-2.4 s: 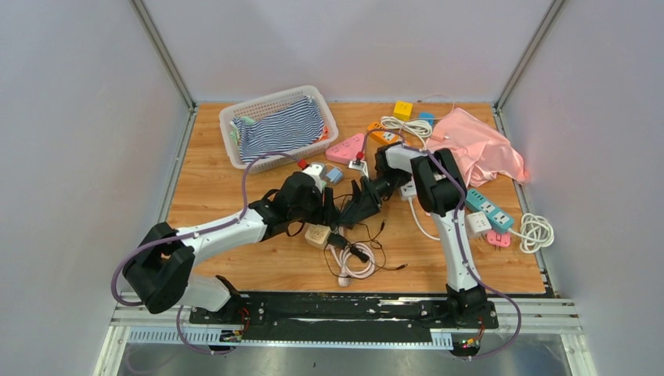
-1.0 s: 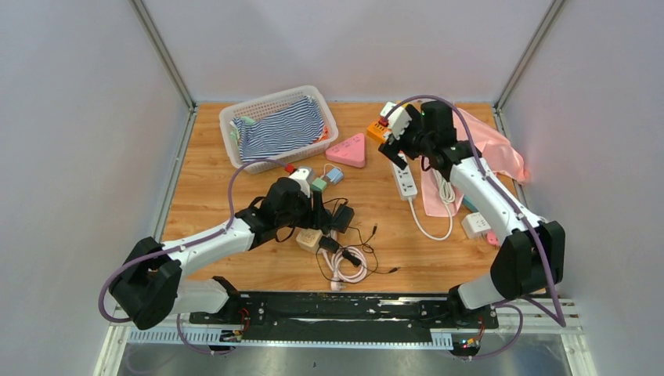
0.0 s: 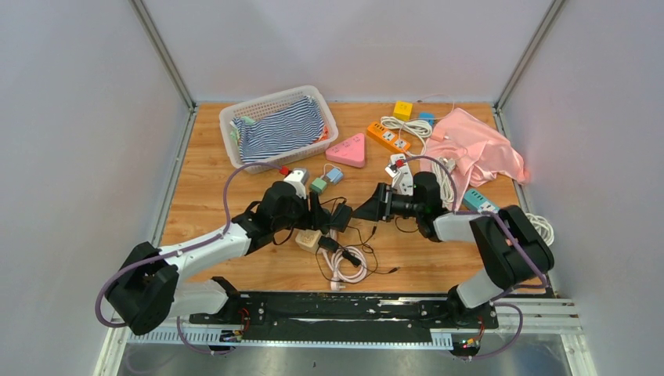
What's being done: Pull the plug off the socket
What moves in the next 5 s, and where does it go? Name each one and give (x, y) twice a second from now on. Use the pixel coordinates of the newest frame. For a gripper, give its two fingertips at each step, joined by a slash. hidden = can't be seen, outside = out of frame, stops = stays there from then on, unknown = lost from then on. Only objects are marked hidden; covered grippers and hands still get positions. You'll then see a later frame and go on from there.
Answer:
large black power adapter: (340, 217) (340, 216) (340, 214) (351, 215) (359, 208) (362, 191) (375, 186) (385, 191) (385, 194) stops
small black plug adapter: (328, 244) (328, 243) (330, 241) (334, 242) (332, 241) (333, 240) (333, 238) (333, 237) stops
beige cube socket: (308, 240) (308, 240) (309, 239) (313, 239) (312, 237) (313, 236) (314, 234) (314, 233) (316, 232) stops
dark green cube socket: (323, 220) (322, 219) (322, 218) (325, 219) (326, 217) (327, 215) (327, 213) stops
robot's left gripper: (313, 215)/(328, 217) (313, 214)/(328, 216) (313, 214)/(327, 216) (313, 214)/(327, 214) (316, 213)/(330, 214) (319, 211)/(333, 213) (319, 207)/(333, 210) (319, 207)/(334, 210) (319, 207)/(334, 210) (317, 203)/(334, 207) (312, 195)/(331, 200)
robot's right gripper: (351, 214)/(359, 214) (336, 217)/(341, 219) (334, 215)/(336, 217) (356, 212)/(359, 213) (356, 211)/(360, 211) (350, 196)/(354, 192) (376, 189)/(382, 185) (374, 197)/(392, 186) (377, 196)/(389, 172) (372, 235)/(367, 204) (364, 248)/(357, 217)

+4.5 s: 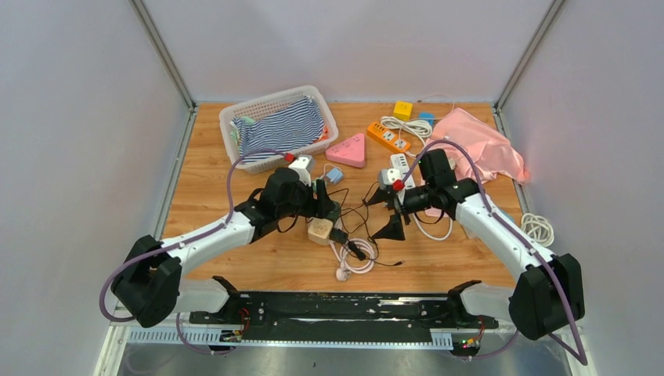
robot's left gripper: (317, 202)/(335, 205) (311, 195)/(330, 201) (295, 211)/(315, 220) (294, 224)/(312, 231) (300, 229)/(321, 239) (301, 227)/(325, 238) (296, 230)/(320, 237) (295, 231)/(319, 236) (296, 234)/(320, 240) (304, 231)/(327, 237) (309, 229)/(330, 233)
robot's right gripper: (371, 236)/(367, 205) (363, 249)/(356, 218) (354, 245)/(353, 222) (348, 253)/(348, 226) (347, 254)/(348, 229) (342, 249)/(346, 225) (340, 248)/(345, 229) (340, 242)/(343, 230) stops

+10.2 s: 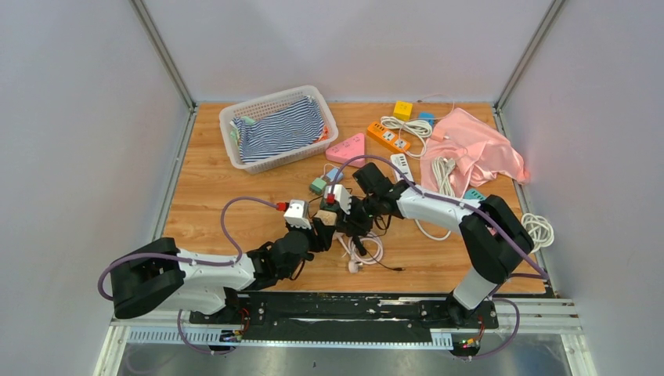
small black plug adapter: (345, 227) (345, 227) (345, 227) (345, 227) (347, 227) (348, 227) (348, 228) (351, 229) (355, 231) (357, 232) (359, 233)
beige cube socket: (326, 220) (326, 220) (326, 220) (326, 220) (327, 219) (328, 219) (329, 220) (332, 221) (336, 223) (338, 224) (341, 225)
dark green cube socket: (331, 204) (331, 204) (331, 204) (331, 204) (332, 204) (332, 204) (333, 204) (337, 204) (342, 205) (345, 207) (349, 208)
pale pink round socket with coiled cord: (359, 243) (359, 243) (359, 243) (359, 243) (361, 242) (361, 242) (362, 242) (364, 243) (368, 246) (370, 247) (373, 248)
robot's left gripper: (318, 223)/(333, 225) (318, 224)/(333, 227) (318, 225)/(333, 227) (318, 224)/(333, 226) (319, 222)/(335, 224) (319, 223)/(334, 225) (319, 224)/(334, 226) (325, 226)/(339, 228) (328, 227)/(343, 229) stops
robot's right gripper: (347, 235)/(348, 228) (347, 237)/(347, 229) (347, 238)/(347, 230) (346, 238)/(347, 230) (349, 235)/(350, 227) (349, 236)/(350, 228) (348, 236)/(349, 228) (355, 237)/(356, 229) (360, 238)/(360, 230) (364, 242)/(364, 234) (366, 241)/(367, 232)

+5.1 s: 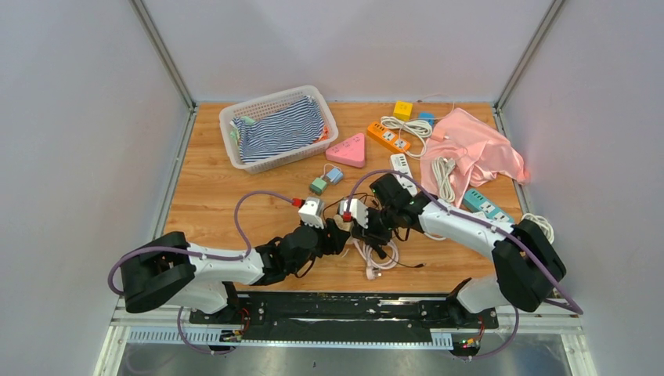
small black plug adapter: (360, 234) (359, 233) (359, 231) (359, 231) (359, 230) (363, 229) (373, 230) (383, 224) (389, 196) (381, 185) (373, 173)
beige cube socket: (341, 225) (341, 223) (341, 221) (341, 220) (340, 220) (342, 220) (342, 219) (341, 218) (333, 220) (331, 222) (328, 223)
dark green cube socket: (350, 209) (350, 207) (350, 205) (349, 205) (347, 205) (347, 205) (348, 202) (346, 201) (338, 205) stops
robot's left gripper: (333, 227)/(348, 230) (331, 227)/(346, 230) (332, 225)/(347, 228) (332, 224)/(347, 227) (332, 224)/(347, 227) (332, 223)/(347, 226) (337, 223)/(352, 226) (333, 221)/(348, 223) (325, 224)/(340, 227) (319, 228)/(334, 231) (319, 228)/(334, 231)
robot's right gripper: (366, 244)/(366, 236) (365, 252)/(365, 237) (368, 254)/(369, 228) (360, 238)/(362, 215) (355, 240)/(360, 221) (358, 232)/(360, 226) (365, 231)/(367, 225) (378, 240)/(379, 234) (384, 199)/(386, 193) (379, 161)/(383, 156) (374, 178)/(384, 168)

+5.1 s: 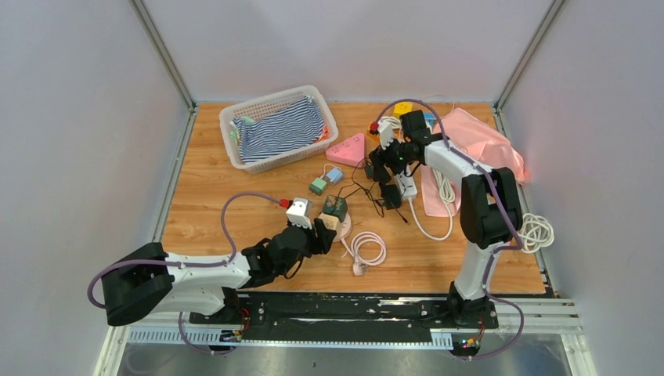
small black plug adapter: (371, 171) (358, 180) stops
dark green cube socket: (334, 207) (337, 207) (337, 207) (337, 207) hidden hidden hidden (351, 215) (351, 208) stops
pale pink round socket with coiled cord: (361, 244) (362, 244) (362, 244) (362, 244) (362, 244) (361, 248) (359, 256) (359, 260) (362, 255) stops
robot's left gripper: (320, 228)/(335, 231) (319, 230)/(340, 236) (316, 220)/(340, 232) (321, 212)/(347, 222) (325, 221)/(344, 231) (327, 221)/(344, 230) (326, 228)/(339, 241) (331, 224)/(345, 237) (336, 217)/(350, 228) stops
robot's right gripper: (374, 179)/(386, 166) (378, 173)/(389, 154) (373, 198)/(375, 175) (373, 198)/(374, 175) (372, 199)/(373, 176) (371, 201)/(371, 179) (367, 204)/(369, 189) (373, 215)/(378, 211) (362, 222)/(366, 221) (354, 224)/(357, 224) (350, 226)/(352, 226)

